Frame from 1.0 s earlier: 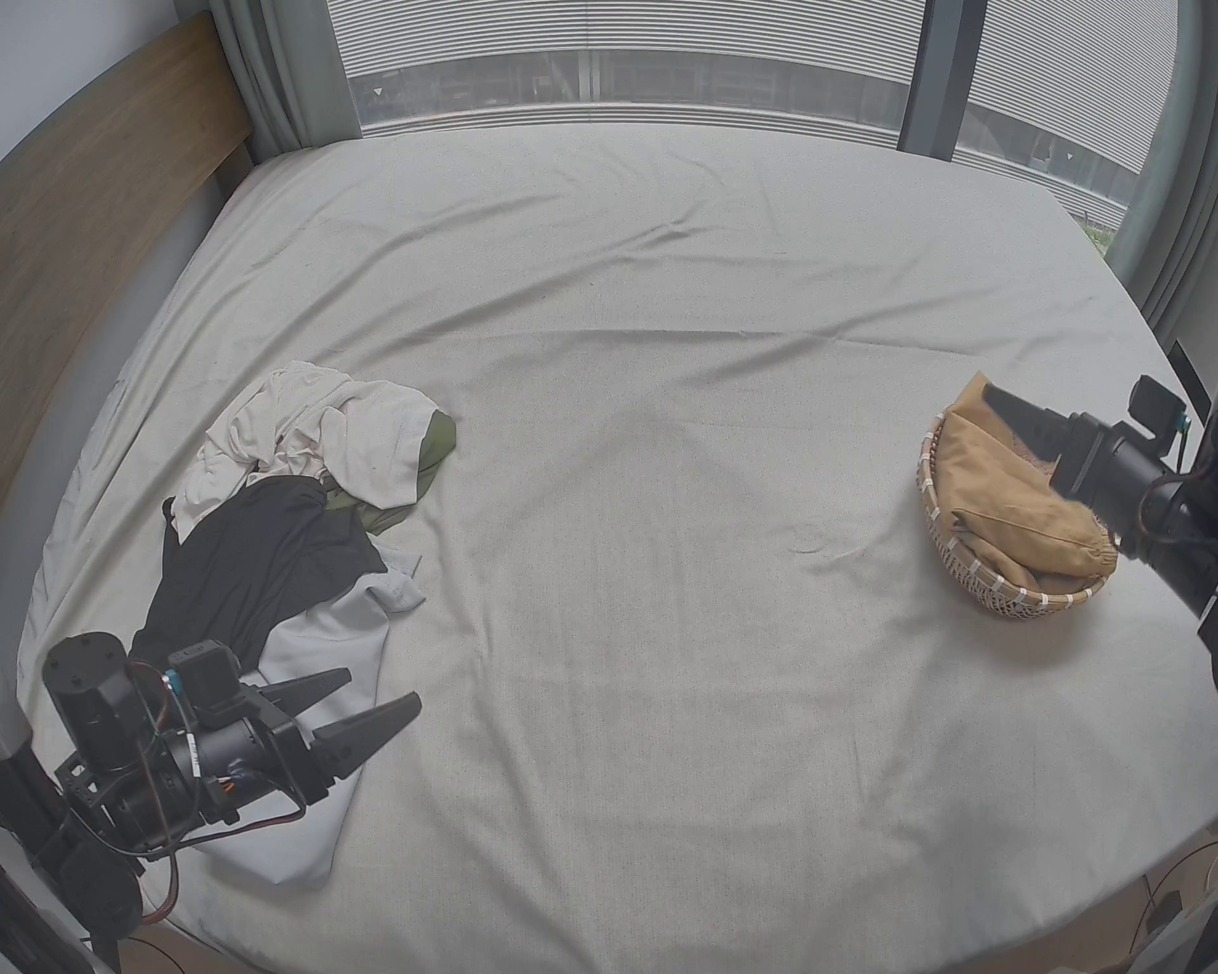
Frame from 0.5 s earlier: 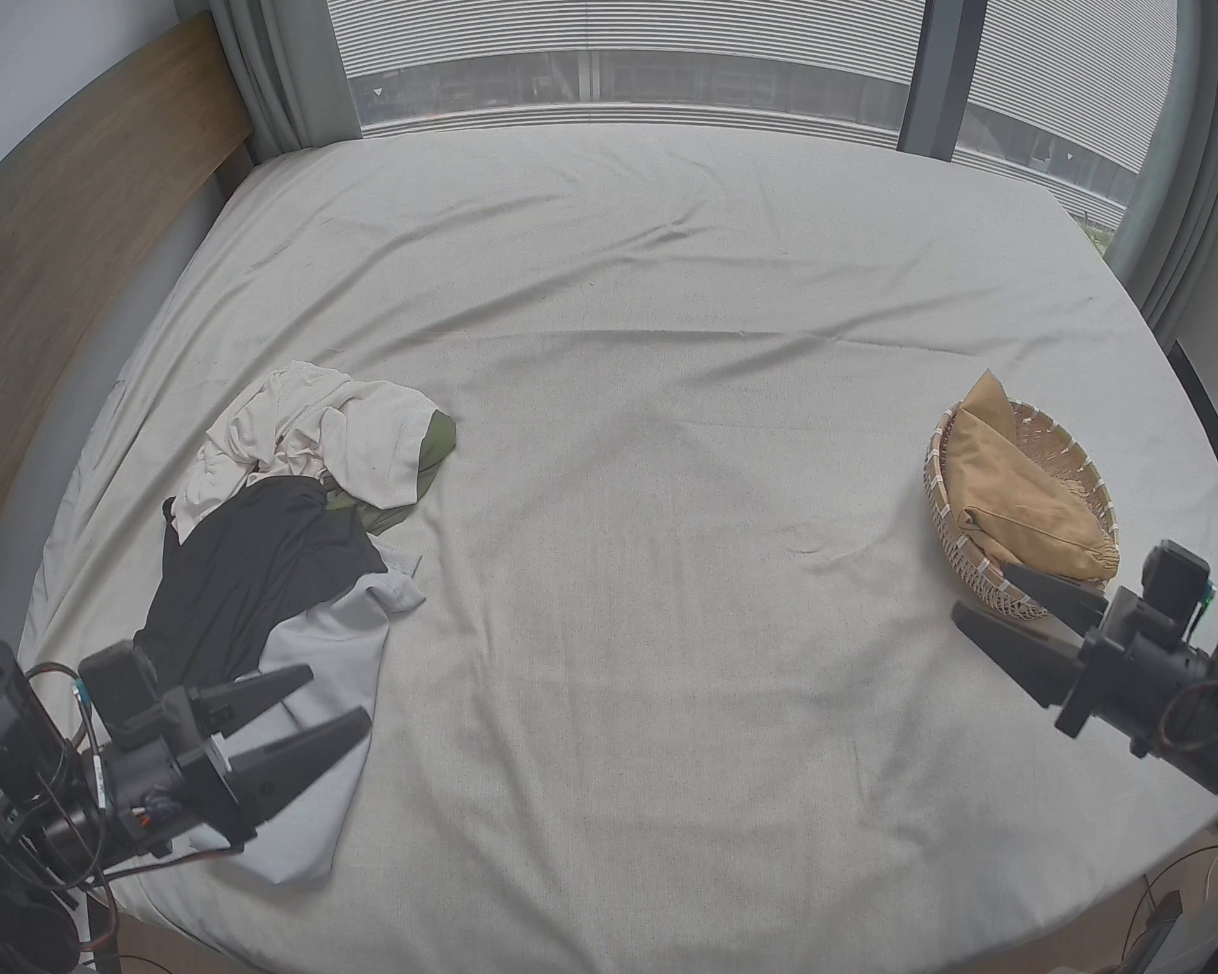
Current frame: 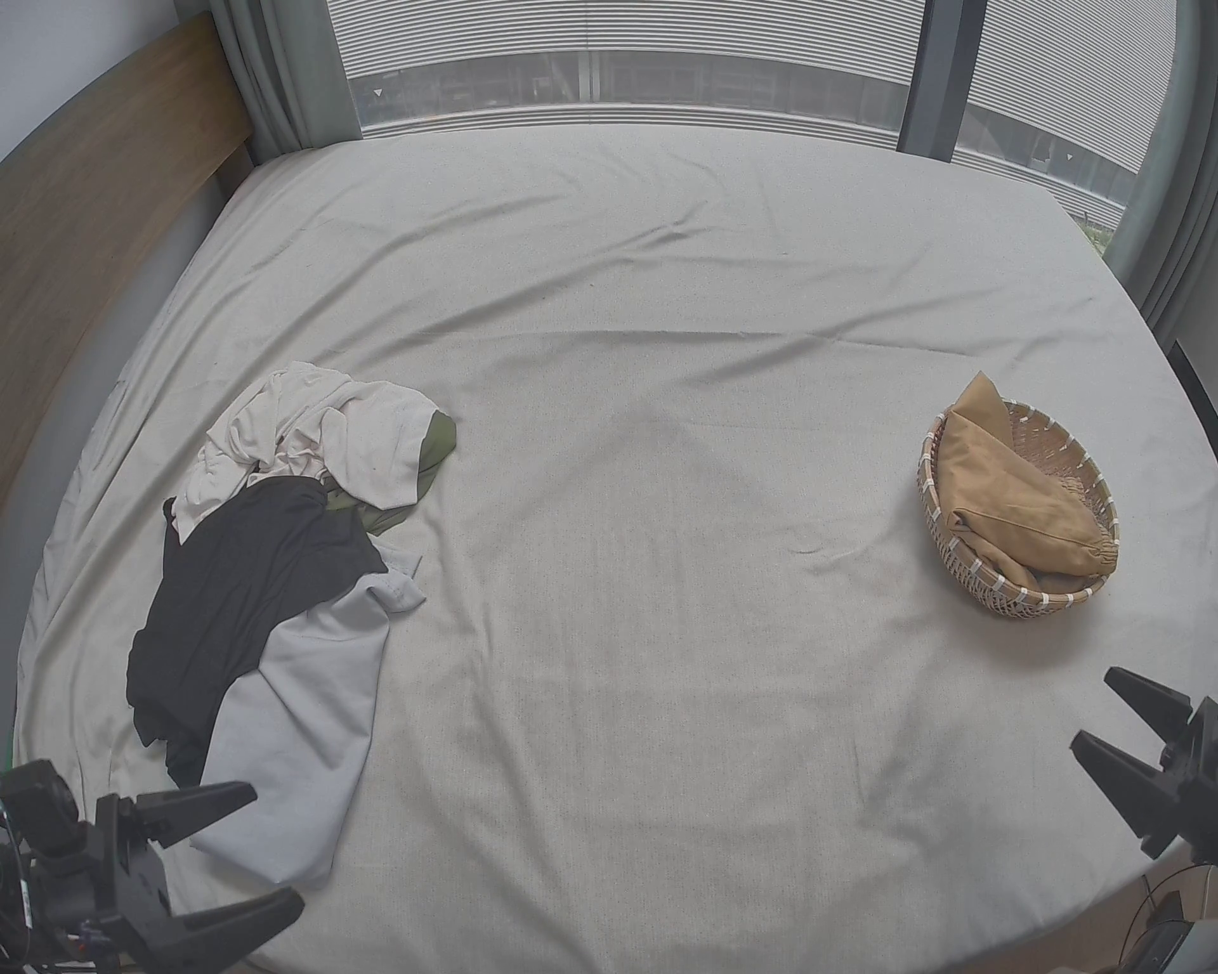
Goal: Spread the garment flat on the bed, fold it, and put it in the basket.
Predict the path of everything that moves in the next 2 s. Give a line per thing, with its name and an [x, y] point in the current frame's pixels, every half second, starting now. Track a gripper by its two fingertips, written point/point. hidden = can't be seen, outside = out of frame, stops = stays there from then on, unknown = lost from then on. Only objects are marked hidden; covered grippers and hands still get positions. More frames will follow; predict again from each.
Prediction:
robot's left gripper: [242, 799]/[286, 907] [169, 852]/[217, 963] [107, 827]/[175, 898] [60, 812]/[147, 871] [57, 815]/[143, 867]
robot's right gripper: [1093, 736]/[1123, 674] [1120, 834]/[1161, 773] [1165, 795]/outside [1160, 802]/outside [1143, 822]/[1211, 759]

